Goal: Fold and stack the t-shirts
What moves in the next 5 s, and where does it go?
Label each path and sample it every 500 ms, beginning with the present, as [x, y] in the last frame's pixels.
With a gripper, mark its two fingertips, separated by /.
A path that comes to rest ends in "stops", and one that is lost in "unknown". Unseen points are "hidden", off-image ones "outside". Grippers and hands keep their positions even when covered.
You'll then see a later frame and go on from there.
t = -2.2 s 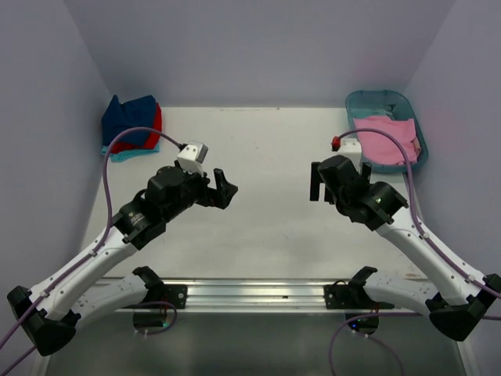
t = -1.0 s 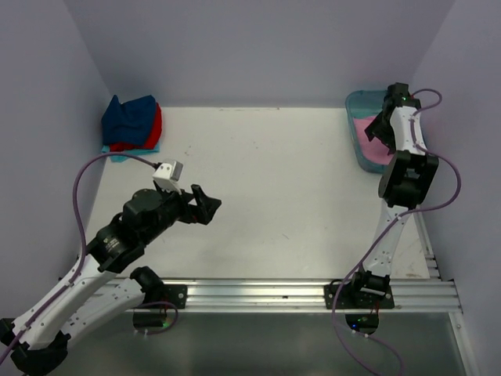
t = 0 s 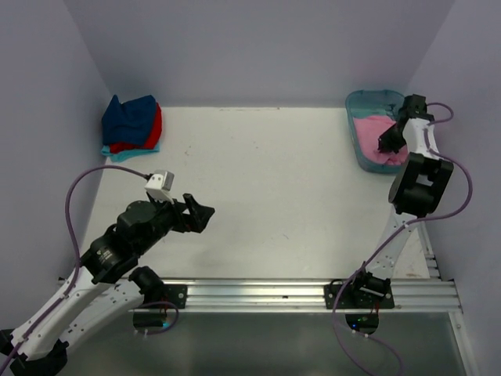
pink t-shirt: [384, 140] [369, 139] [309, 184] [247, 236] [249, 236] [251, 237] [261, 247] [279, 262] [281, 272] [281, 270] [263, 238]
robot's left gripper: [189, 204]/[213, 208] [189, 206]/[213, 210] [189, 207]/[213, 210] [197, 210]/[222, 211] [212, 222]/[233, 224] [246, 218]/[246, 218] [292, 278]/[292, 278] [316, 308]/[320, 331] [264, 220]/[278, 227] [262, 216]/[264, 216] [247, 191]/[247, 191]
robot's right gripper: [380, 150]/[380, 150] [370, 117]/[370, 117] [284, 197]/[292, 196] [288, 200]/[308, 196] [304, 188]/[321, 188] [309, 192]/[323, 192] [318, 186]/[333, 187] [323, 183]/[346, 185] [328, 183]/[348, 185] [336, 186]/[352, 188] [334, 188]/[350, 190]

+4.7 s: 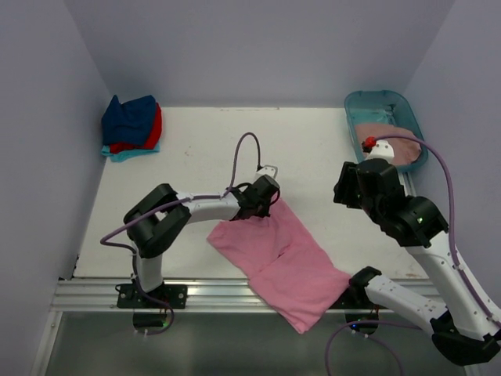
pink t-shirt: [280, 263] [248, 215] [242, 216] [240, 218] [240, 218] [240, 218] [237, 216] [241, 213] [251, 208] stops
robot's left gripper: [263, 208]/[263, 208] [221, 175]/[221, 175] [207, 181]/[207, 181] [205, 186]/[205, 186] [205, 185]/[205, 185] [204, 186]/[204, 186] [198, 186]/[198, 186] [185, 183]/[185, 183] [177, 172]/[177, 172] stops
robot's right gripper: [336, 187]/[352, 188] [327, 191]/[343, 192] [268, 212]/[281, 209] [231, 226]/[243, 220] [233, 230]/[243, 226] [250, 225]/[250, 225] [308, 217]/[308, 217] [335, 214]/[335, 214] [367, 194]/[379, 206] [335, 201]/[353, 209] [267, 213]/[282, 213]

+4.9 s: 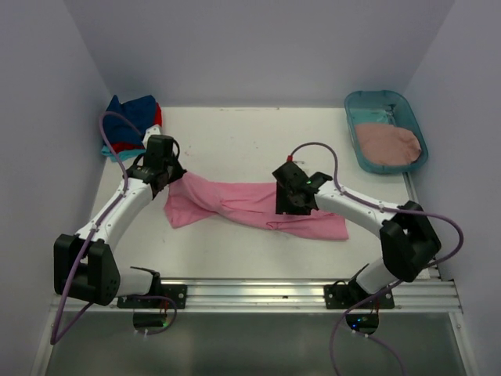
pink t-shirt: [254, 205] [254, 206] [254, 206] [254, 206] [254, 202] [253, 207] [257, 219] [261, 223] stops
robot's left gripper: [179, 171]/[179, 171] [180, 172]/[180, 172] [180, 175]/[180, 175] [180, 175]/[180, 175] [181, 174]/[181, 174] [161, 162]/[165, 161] [167, 178]/[179, 174] [184, 219]/[197, 213] [187, 233]/[202, 227] [180, 234]/[198, 226] [196, 225]/[196, 225]
robot's right gripper: [281, 212]/[296, 212] [259, 216]/[271, 215] [266, 227]/[277, 226] [277, 225]/[277, 225] [312, 182]/[312, 182] [343, 185]/[343, 185] [348, 185]/[348, 185] [345, 185]/[345, 185] [345, 184]/[345, 184] [347, 184]/[347, 184] [349, 186]/[349, 186]

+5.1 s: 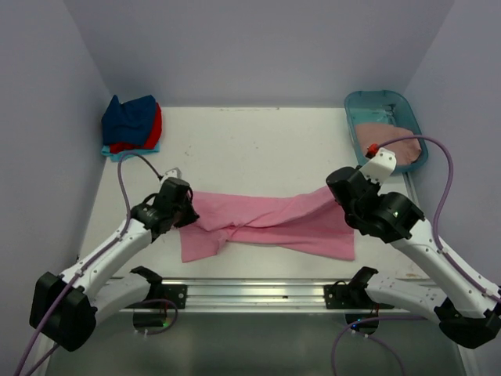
pink t-shirt: [261, 223] [259, 222] [256, 220] [255, 219] [255, 219] [255, 219] [255, 216] [243, 203] [242, 216] [253, 229] [235, 220]
robot's left gripper: [196, 215]/[196, 215] [195, 183]/[195, 183] [209, 165]/[210, 164] [179, 170]/[195, 162] [183, 191]/[189, 188] [187, 189]/[187, 189] [173, 159]/[173, 159] [149, 145]/[149, 145] [70, 182]/[70, 182] [160, 127]/[160, 127] [114, 192]/[114, 192]
robot's right gripper: [349, 186]/[349, 186] [344, 188]/[344, 188] [337, 192]/[337, 192] [332, 193]/[332, 193] [334, 194]/[334, 194] [334, 194]/[334, 194] [339, 189]/[339, 189] [343, 178]/[343, 178] [416, 174]/[416, 174] [338, 142]/[338, 142] [369, 178]/[369, 178]

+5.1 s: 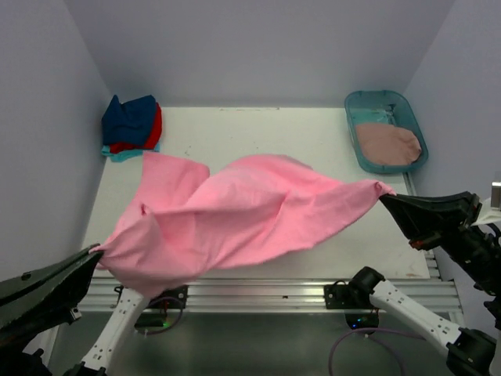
pink t-shirt: [229, 216] [260, 231] [259, 221] [260, 211] [258, 181] [258, 181] [258, 181] [258, 186] [264, 210] [265, 214] [265, 214]
robot's left gripper: [97, 240]/[97, 240] [171, 133]/[171, 133] [172, 174]/[172, 174] [168, 146]/[168, 146] [168, 133]/[189, 122] [198, 133]/[200, 132] [204, 175]/[204, 175] [204, 195]/[204, 195] [217, 228]/[217, 228] [207, 180]/[214, 178] [196, 164]/[208, 159]
robot's right gripper: [381, 189]/[381, 189] [329, 142]/[329, 142] [315, 167]/[315, 167] [328, 145]/[328, 145] [324, 136]/[346, 141] [322, 137]/[325, 138] [297, 183]/[297, 183] [295, 205]/[295, 205] [302, 233]/[302, 233] [301, 211]/[301, 211] [302, 211]/[310, 211]

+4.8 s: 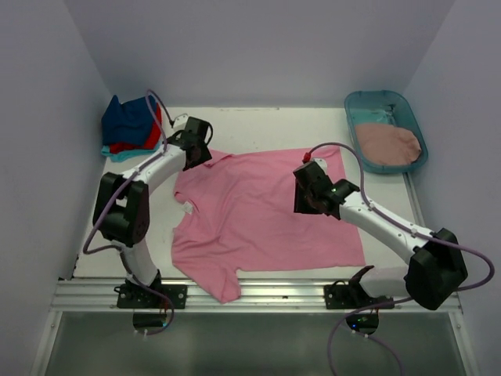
robot's left gripper: [190, 164]/[203, 158] [206, 156]/[215, 150] [212, 162]/[217, 159] [212, 164]/[213, 164] [208, 164]/[211, 162] [210, 167]/[213, 165] [214, 162]/[214, 162] [218, 132]/[218, 132] [220, 138]/[239, 132] [217, 137]/[217, 137] [206, 174]/[206, 174]
robot's right gripper: [297, 207]/[306, 208] [306, 217]/[314, 217] [310, 217]/[315, 217] [312, 219]/[316, 219] [312, 219]/[316, 219] [312, 219]/[316, 219] [314, 219]/[316, 219] [314, 220]/[316, 220] [313, 220]/[315, 220] [312, 220]/[312, 220] [307, 212]/[307, 212]

